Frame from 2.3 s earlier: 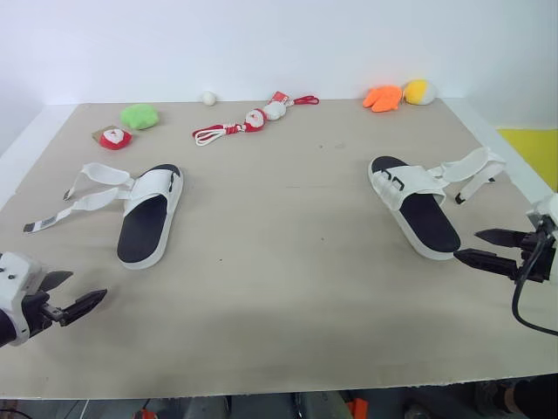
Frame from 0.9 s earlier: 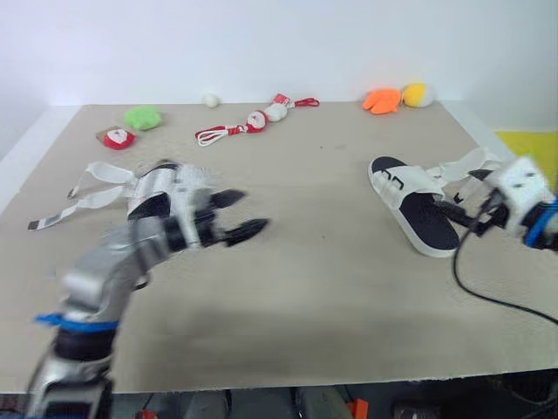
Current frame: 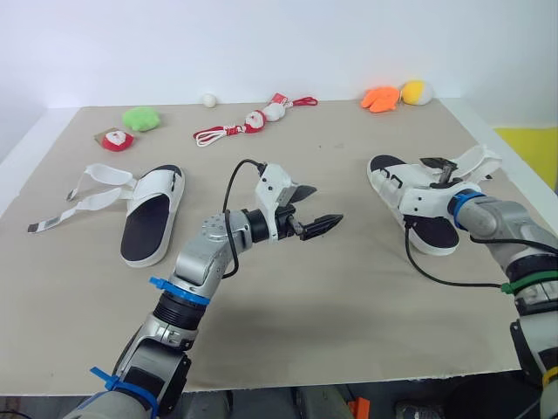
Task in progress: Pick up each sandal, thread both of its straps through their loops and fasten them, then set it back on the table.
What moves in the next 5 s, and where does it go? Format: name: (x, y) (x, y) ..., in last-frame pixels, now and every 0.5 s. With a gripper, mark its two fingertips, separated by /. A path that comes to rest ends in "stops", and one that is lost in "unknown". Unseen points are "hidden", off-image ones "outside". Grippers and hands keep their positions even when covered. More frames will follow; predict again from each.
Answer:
white and black sandal: (416, 201) (392, 198) (328, 213) (292, 257) (283, 273) (278, 273) (272, 271) (263, 272) (254, 275) stops
left gripper: (344, 216)/(317, 189) (320, 205)/(294, 180) (262, 206)/(239, 180) (227, 250)/(212, 219) (224, 272)/(213, 238) (223, 273)/(213, 239) (222, 271)/(212, 237) (221, 270)/(210, 238) (218, 273)/(204, 240) (209, 272)/(195, 240) (209, 267)/(193, 235)
right gripper: (419, 160)/(417, 186) (385, 170)/(389, 185) (321, 193)/(327, 203) (282, 243)/(288, 251) (274, 266)/(280, 271) (269, 266)/(275, 271) (264, 262)/(271, 268) (255, 263)/(262, 268) (248, 253)/(259, 272) (271, 232)/(281, 270) (260, 245)/(272, 270)

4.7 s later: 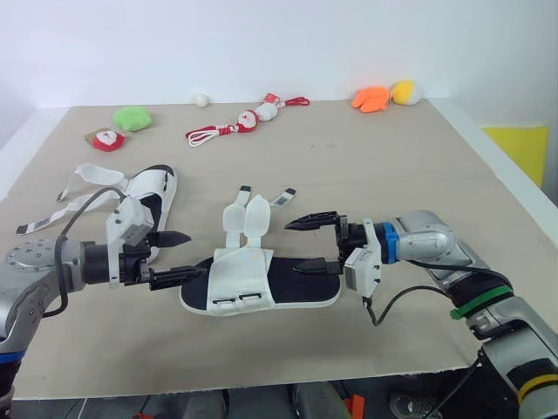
white and black sandal: (254, 276) (254, 276) (273, 273) (283, 273) (293, 273) (300, 273) (301, 273) (301, 272) (298, 272) stops
left gripper: (207, 271)/(192, 238) (210, 265)/(194, 233) (213, 268)/(197, 237) (223, 269)/(209, 236) (234, 271)/(221, 235) (242, 273)/(232, 245) (246, 278)/(241, 272) (247, 280)/(244, 283) stops
right gripper: (284, 227)/(292, 267) (244, 257)/(259, 272) (271, 263)/(278, 268) (294, 246)/(300, 266) (316, 228)/(322, 263) (325, 208)/(331, 247) (312, 181)/(321, 209) (301, 176)/(311, 203) (288, 184)/(297, 206) (285, 197)/(291, 200) (261, 220)/(266, 216)

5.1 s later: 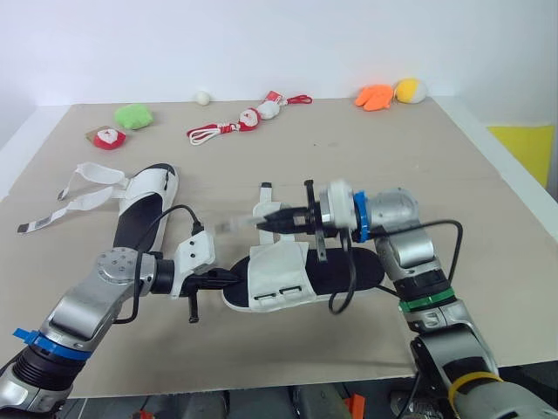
white and black sandal: (296, 274) (297, 277) (301, 279) (306, 280) (306, 280) (306, 279) (307, 277) (309, 278) (309, 278) (310, 280) (312, 282)
left gripper: (242, 278)/(241, 281) (242, 278)/(241, 281) (243, 279)/(241, 281) (246, 280)/(243, 283) (247, 281)/(244, 284) (248, 282)/(245, 285) (250, 282)/(247, 285) stops
right gripper: (256, 225)/(261, 219) (285, 281)/(292, 292) (307, 297)/(318, 319) (346, 373)/(330, 327) (287, 346)/(295, 326) (270, 308)/(277, 304) (279, 263)/(285, 262) (291, 243)/(296, 244) (291, 245)/(296, 246) (289, 251)/(295, 252) (291, 274)/(296, 273)

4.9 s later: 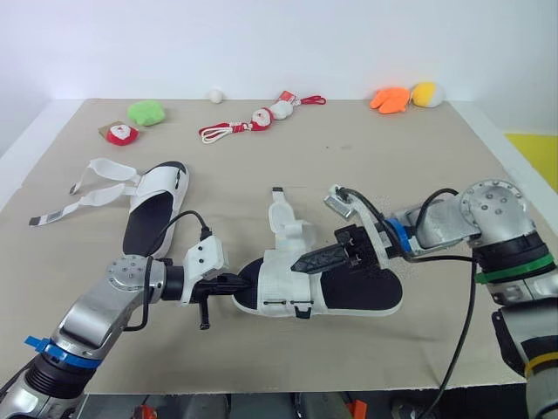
white and black sandal: (311, 282) (313, 285) (313, 285) (313, 283) (312, 282) (312, 281) (312, 281) (311, 280) (309, 276) (305, 273) (304, 272)
right gripper: (290, 268)/(296, 268) (292, 296)/(297, 295) (326, 291)/(323, 275) (315, 306)/(316, 295) (304, 321)/(308, 315) (309, 353)/(314, 349) (325, 384)/(330, 378) (369, 393)/(358, 350) (354, 331)/(359, 333) (323, 316)/(334, 332) (302, 311)/(310, 316)

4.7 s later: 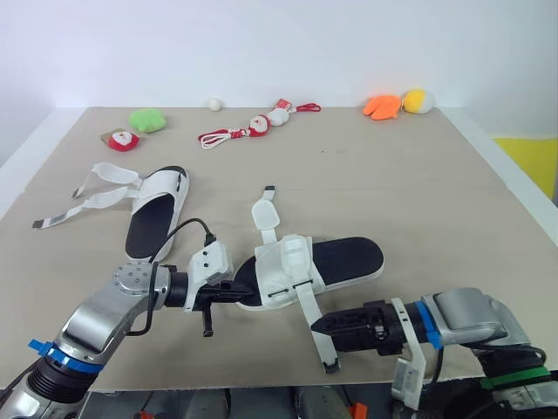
right gripper: (310, 326)/(318, 333) (297, 300)/(304, 305) (284, 274)/(290, 276) (270, 248)/(276, 248) (275, 232)/(280, 232) (279, 228)/(284, 228) (280, 228)/(285, 228) (283, 227)/(288, 227) (285, 227)/(291, 228) (289, 230)/(294, 230) (291, 229)/(296, 230)

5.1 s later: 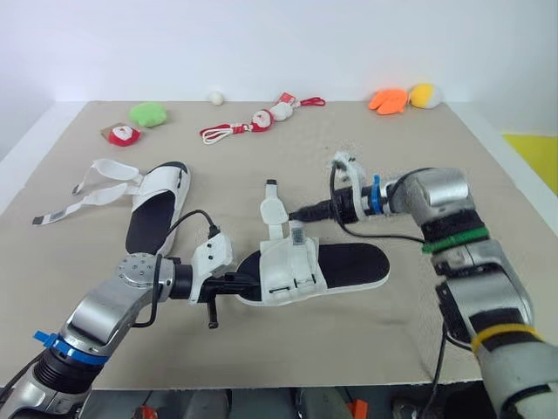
right gripper: (288, 216)/(293, 217) (266, 199)/(280, 210) (251, 186)/(268, 200) (246, 191)/(258, 200) (242, 196)/(248, 200) (258, 257)/(264, 260) (274, 292)/(286, 300) (287, 299)/(309, 316) (282, 313)/(296, 318) (275, 310)/(281, 306) (261, 264)/(268, 264)

